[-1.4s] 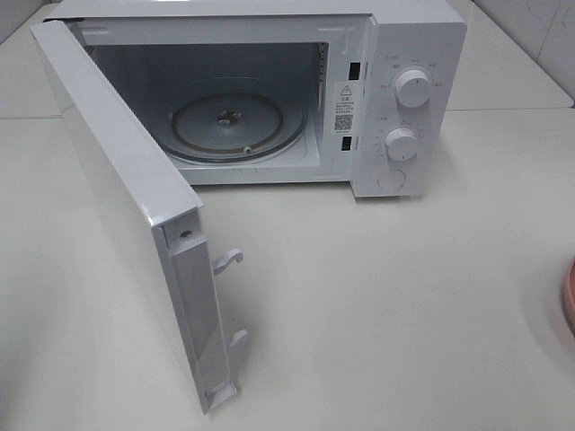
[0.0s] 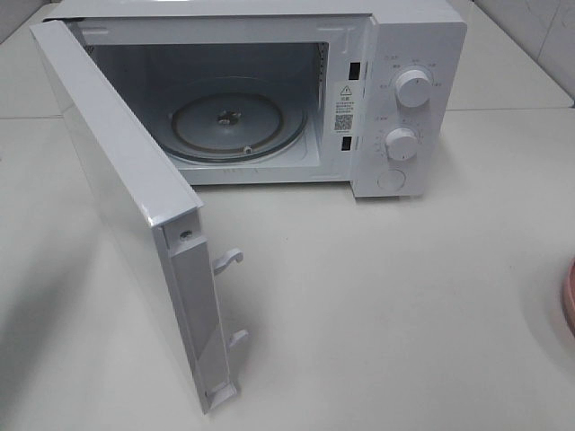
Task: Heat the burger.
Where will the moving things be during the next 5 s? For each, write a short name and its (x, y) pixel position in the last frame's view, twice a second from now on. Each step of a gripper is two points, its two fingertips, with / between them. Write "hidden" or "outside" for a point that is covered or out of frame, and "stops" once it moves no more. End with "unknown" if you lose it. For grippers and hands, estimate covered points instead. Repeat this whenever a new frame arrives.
white microwave door: (131, 194) (179, 168) (207, 142) (217, 124) (217, 118) stops
black gripper: outside (140, 149)/(127, 117) (187, 142)/(165, 110) (253, 124)/(222, 96) (303, 96)/(268, 76) (337, 105)/(302, 84) (371, 114)/(336, 92) (397, 130)/(368, 105) (421, 147)/(400, 121) (381, 252)/(387, 203) (213, 272)/(264, 242)

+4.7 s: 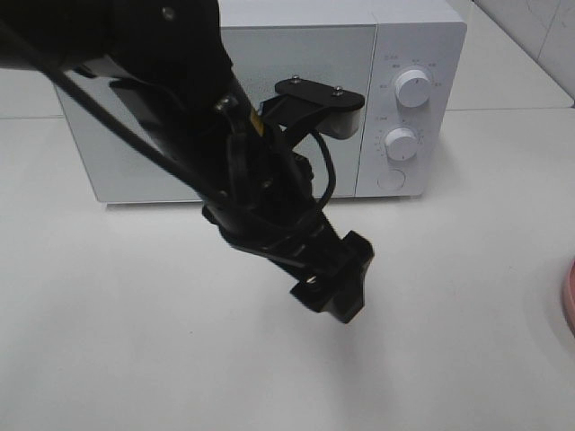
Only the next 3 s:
black gripper: (349, 318)/(370, 253) (123, 241)/(193, 235) (0, 184)/(57, 199) outside outside outside outside

